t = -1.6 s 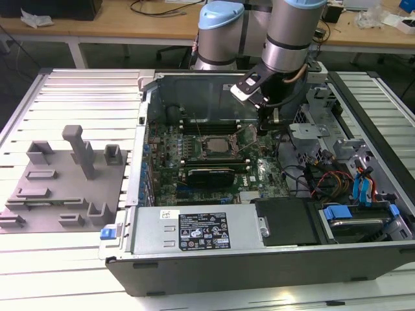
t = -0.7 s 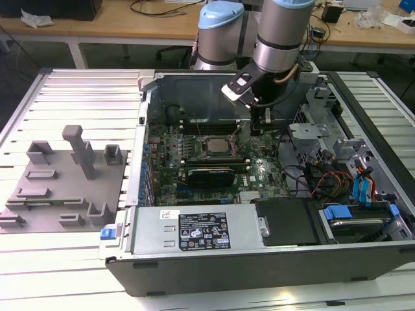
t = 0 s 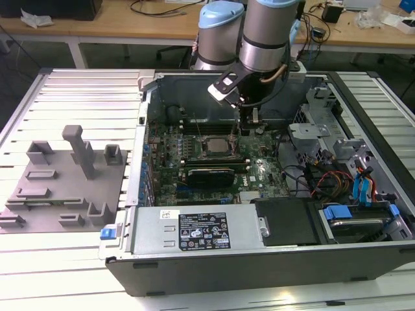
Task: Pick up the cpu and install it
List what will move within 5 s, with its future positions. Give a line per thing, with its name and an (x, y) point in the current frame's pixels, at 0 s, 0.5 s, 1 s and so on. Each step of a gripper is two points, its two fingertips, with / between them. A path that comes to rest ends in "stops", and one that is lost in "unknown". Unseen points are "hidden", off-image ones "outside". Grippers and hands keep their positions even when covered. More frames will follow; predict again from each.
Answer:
metal CPU socket retention plate: (232, 136) (224, 142) (219, 146) stops
gripper: (242, 135)/(242, 134) (238, 135)/(238, 134) (231, 135)/(231, 135) (227, 136)/(227, 135) stops

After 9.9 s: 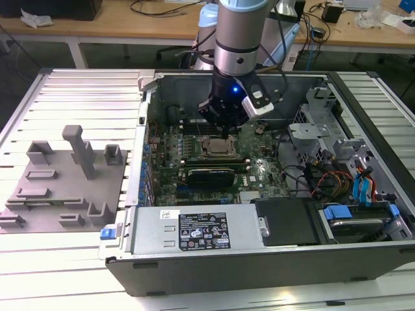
gripper: (224, 137)/(224, 137) (223, 138)/(223, 138) (222, 138)/(222, 138) (221, 138)/(221, 138) (219, 139)/(218, 139) (215, 140)/(214, 140) (212, 140)/(212, 140) (211, 142)/(211, 142) (208, 144)/(208, 144) stops

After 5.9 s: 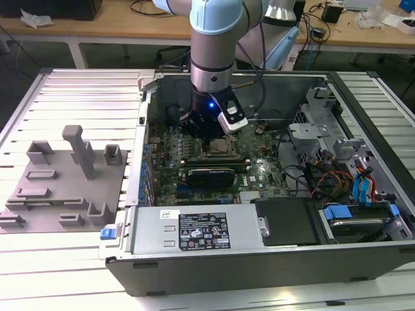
gripper: (207, 148)/(207, 148) (207, 148)/(207, 148) (207, 147)/(207, 147) (207, 146)/(207, 146) (209, 146)/(209, 146) (214, 146)/(214, 146) (219, 145)/(218, 145) (219, 141)/(219, 141) (222, 140)/(221, 140) (222, 138)/(222, 138) (222, 136)/(222, 136)

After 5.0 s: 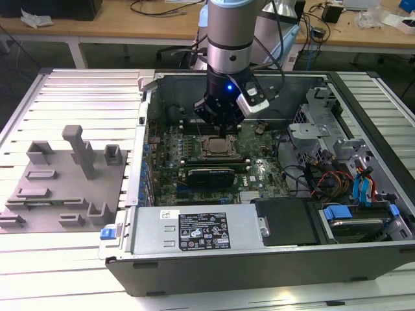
gripper: (222, 136)/(222, 136) (222, 136)/(221, 136) (222, 136)/(221, 136) (221, 136)/(221, 136) (222, 134)/(222, 134) (222, 134)/(222, 134) (218, 134)/(218, 134) (209, 134)/(208, 134) (207, 133)/(207, 133) (207, 129)/(207, 129) (208, 126)/(207, 126)

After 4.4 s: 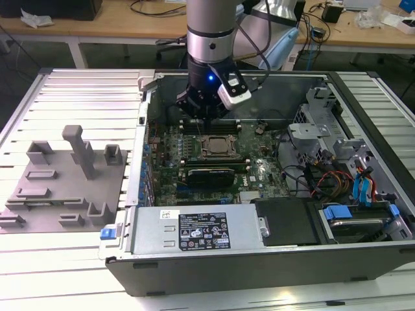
gripper: (207, 130)/(207, 130) (208, 126)/(207, 126) (207, 126)/(207, 126) (199, 126)/(198, 126) (193, 124)/(193, 124) (192, 124)/(192, 124) (189, 126)/(189, 126) (188, 122)/(188, 122) (188, 119)/(188, 119) (190, 119)/(190, 119) (194, 119)/(194, 119)

